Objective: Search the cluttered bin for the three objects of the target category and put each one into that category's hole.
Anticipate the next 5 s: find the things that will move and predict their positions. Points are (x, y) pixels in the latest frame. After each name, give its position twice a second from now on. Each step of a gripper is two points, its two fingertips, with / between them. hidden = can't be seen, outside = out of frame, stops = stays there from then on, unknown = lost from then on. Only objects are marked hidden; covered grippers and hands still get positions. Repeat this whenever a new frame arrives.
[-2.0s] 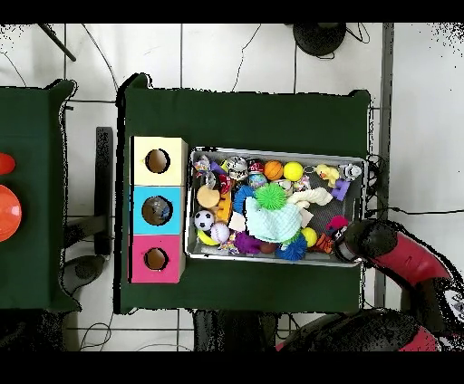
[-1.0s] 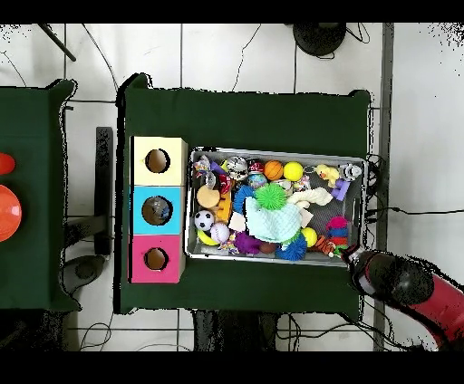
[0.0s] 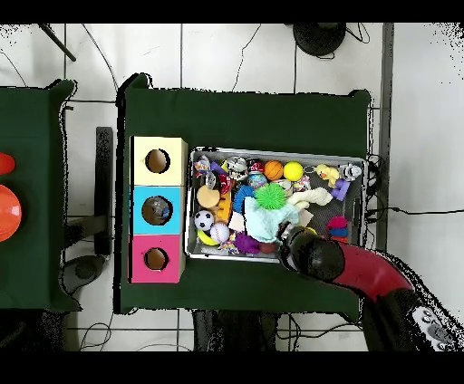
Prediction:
light blue cloth: (271, 220) (263, 218) (265, 218) (262, 218) (265, 219) (276, 221) (281, 222) stops
green spiky ball: (271, 196) (270, 196) (270, 196) (270, 196) (273, 196) (274, 201) (277, 205) stops
green spiky ball: hidden (284, 225) (286, 222) (285, 218) (290, 219) (305, 220) (313, 225) (315, 226) (317, 226) hidden hidden
wooden cube: (304, 217) (303, 217) (306, 217) (309, 215) (315, 216) (331, 218) (338, 214) (339, 212) stops
robot gripper: (280, 236)/(289, 225) (264, 229)/(274, 220) (267, 226)/(277, 217) (261, 222)/(271, 214) (265, 224)/(276, 214) (284, 228)/(293, 218) (294, 231)/(303, 221) (296, 231)/(304, 221) (298, 230)/(305, 222) stops

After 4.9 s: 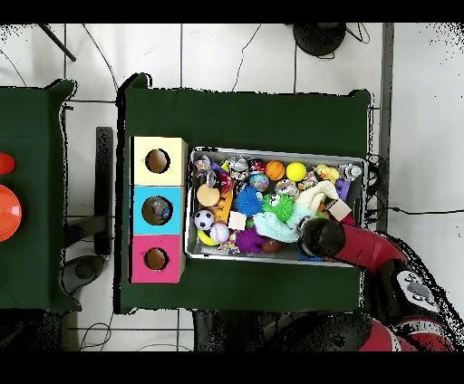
light blue cloth: (283, 223) (286, 227) (291, 236) (283, 246) (267, 252) (258, 258) (259, 249) (248, 243) (236, 235) (238, 228) (241, 227)
cream cloth: (315, 196) (316, 198) (314, 208) (309, 227) (295, 239) (282, 239) (281, 224) (272, 216) (258, 207) (258, 200) (261, 199)
blue spiky ball: (310, 249) (312, 252) (309, 274) (293, 297) stops
green spiky ball: hidden hidden (316, 265) (302, 282) (285, 288) (281, 284) hidden hidden hidden hidden hidden
robot gripper: (300, 228)/(304, 223) (308, 230)/(312, 225) (315, 249)/(320, 244) (306, 262)/(311, 257) (290, 266)/(294, 261) (277, 261)/(281, 256) (276, 251)/(280, 246) (267, 243)/(271, 238) (257, 235)/(261, 230) (259, 229)/(263, 224) (262, 225)/(267, 220)

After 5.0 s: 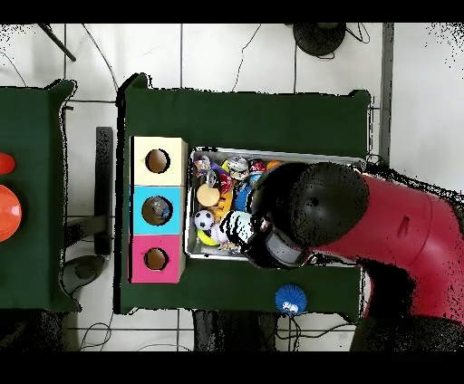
light blue cloth: (241, 227) (245, 221) (250, 217) (260, 215) (268, 214) (277, 216) (291, 218) (297, 218) (297, 218) (296, 218) (293, 217)
cream cloth: (261, 199) (264, 195) (270, 191) (280, 188) (289, 186) (296, 186) (302, 187) stops
robot gripper: (262, 225)/(267, 220) (266, 216)/(271, 211) (270, 212)/(274, 206) (283, 207)/(288, 202) (296, 208)/(301, 203) (308, 215)/(313, 209) (322, 225)/(328, 217) (329, 232)/(337, 221) (325, 232)/(333, 221) (312, 233)/(320, 221) (293, 230)/(301, 219)

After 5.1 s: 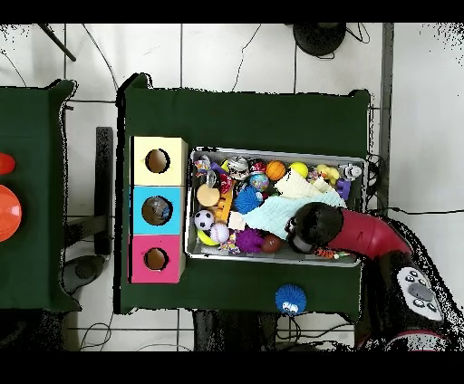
light blue cloth: (293, 217) (290, 216) (283, 216) (281, 216) (281, 216) (280, 216) (280, 217) (280, 217) (281, 217) stops
cream cloth: (303, 188) (303, 188) (303, 188) (304, 188) (304, 188) (304, 193) (304, 195) (304, 196) (307, 196) (312, 197) (314, 198)
robot gripper: (289, 230)/(297, 219) (275, 227)/(283, 217) (258, 222)/(268, 213) (251, 217)/(262, 209) (251, 213)/(262, 206) (250, 204)/(262, 199) (250, 193)/(262, 189) (243, 185)/(255, 183) (227, 181)/(240, 179) (213, 177)/(225, 176) (207, 175)/(219, 174)

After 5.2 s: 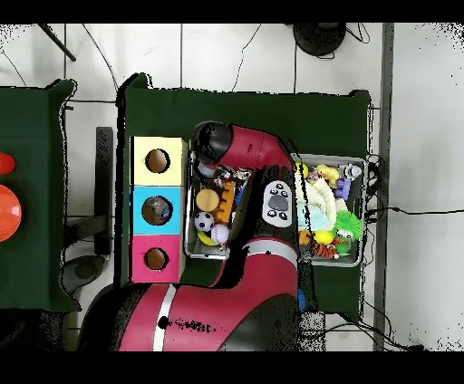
crushed silver can: (241, 172) (241, 172) (241, 172) (240, 170) (240, 170) (240, 170) (240, 170) (241, 168) (244, 168) (249, 170) (255, 172)
robot gripper: (207, 175)/(219, 173) (207, 172)/(219, 171) (203, 171)/(215, 170) (202, 169)/(215, 167) (203, 170)/(215, 169) (203, 170)/(216, 169) (203, 170)/(215, 168) (204, 169)/(217, 168) (211, 169)/(223, 168) (223, 172)/(235, 171) (243, 179)/(255, 180)

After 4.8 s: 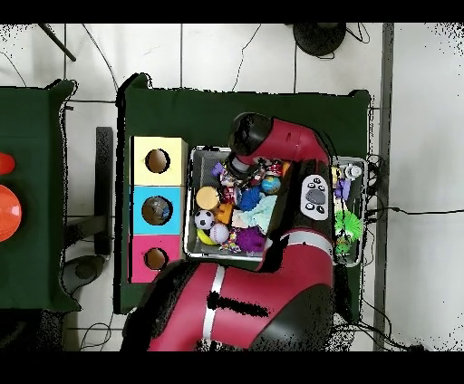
light blue cloth: (283, 218) (283, 224) (286, 224) (290, 227) (288, 230) (285, 230) (283, 230) (282, 230) (279, 230) (276, 230) (275, 230)
cream cloth: (314, 196) (314, 197) (324, 203) hidden hidden (326, 204) (325, 203) (322, 202) (318, 198) stops
small orange basketball: (289, 170) hidden hidden (310, 168) stops
small globe ball: (270, 185) hidden hidden (294, 195) (293, 195) (292, 195) (292, 195) (291, 193) (289, 188) stops
crushed silver can: (255, 172) hidden (270, 174) stops
robot gripper: (234, 175)/(246, 175) (256, 185)/(268, 187) (279, 195)/(290, 199) (297, 205)/(306, 211) (299, 211)/(309, 218) (298, 216)/(307, 224) (298, 219)/(307, 228) (296, 219)/(304, 228) (285, 219)/(294, 228) (273, 218)/(282, 227) (271, 218)/(279, 227)

